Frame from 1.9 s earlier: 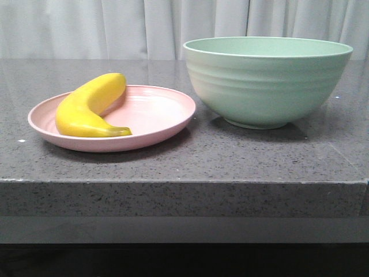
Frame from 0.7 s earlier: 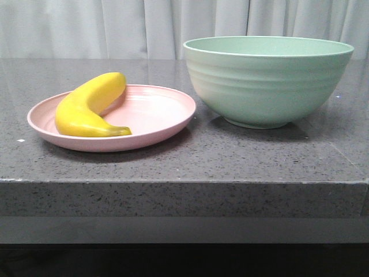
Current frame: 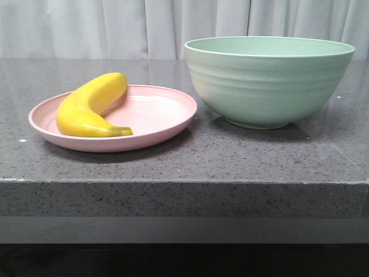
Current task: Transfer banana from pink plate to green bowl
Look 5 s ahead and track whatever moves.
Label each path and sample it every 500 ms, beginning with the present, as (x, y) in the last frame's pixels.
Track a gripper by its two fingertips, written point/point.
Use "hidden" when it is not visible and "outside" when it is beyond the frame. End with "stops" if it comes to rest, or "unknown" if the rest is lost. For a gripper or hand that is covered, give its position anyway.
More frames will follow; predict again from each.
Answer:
yellow banana: (89, 106) (89, 106) (89, 106) (91, 105) (93, 105) (94, 80) (93, 19) (154, 3) (175, 12) (176, 16) (182, 23)
left gripper: outside outside (17, 77)/(84, 77) (36, 84)/(94, 87) (59, 93)/(105, 100) (74, 98)/(112, 107) outside outside outside outside outside

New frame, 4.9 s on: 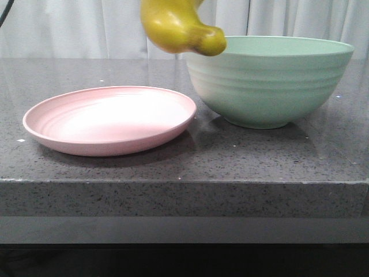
yellow banana: (178, 18) (204, 45) (224, 23) (257, 37) (256, 55) (249, 61) stops

